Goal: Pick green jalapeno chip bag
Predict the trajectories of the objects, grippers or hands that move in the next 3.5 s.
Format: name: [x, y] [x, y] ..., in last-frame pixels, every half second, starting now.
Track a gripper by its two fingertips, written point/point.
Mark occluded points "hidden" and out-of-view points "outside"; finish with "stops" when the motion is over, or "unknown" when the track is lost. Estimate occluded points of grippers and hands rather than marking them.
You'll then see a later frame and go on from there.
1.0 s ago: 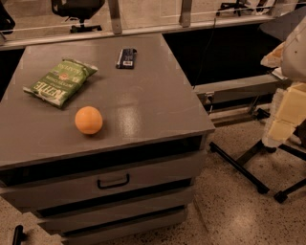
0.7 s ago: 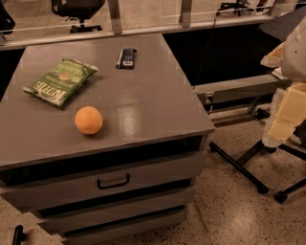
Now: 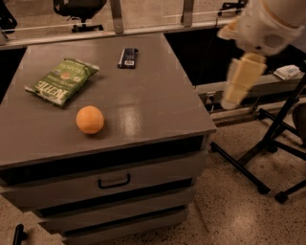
green jalapeno chip bag: [61, 82] [61, 82] [61, 82] [61, 82] [61, 82] [60, 82] [58, 79] [55, 77]
robot gripper: [229, 105]/[219, 34] [167, 78]/[157, 13] [124, 74]/[112, 17] [99, 78]/[88, 29] [92, 84]/[87, 40] [87, 84]/[85, 49] [79, 77]/[77, 53] [72, 69]/[70, 58]

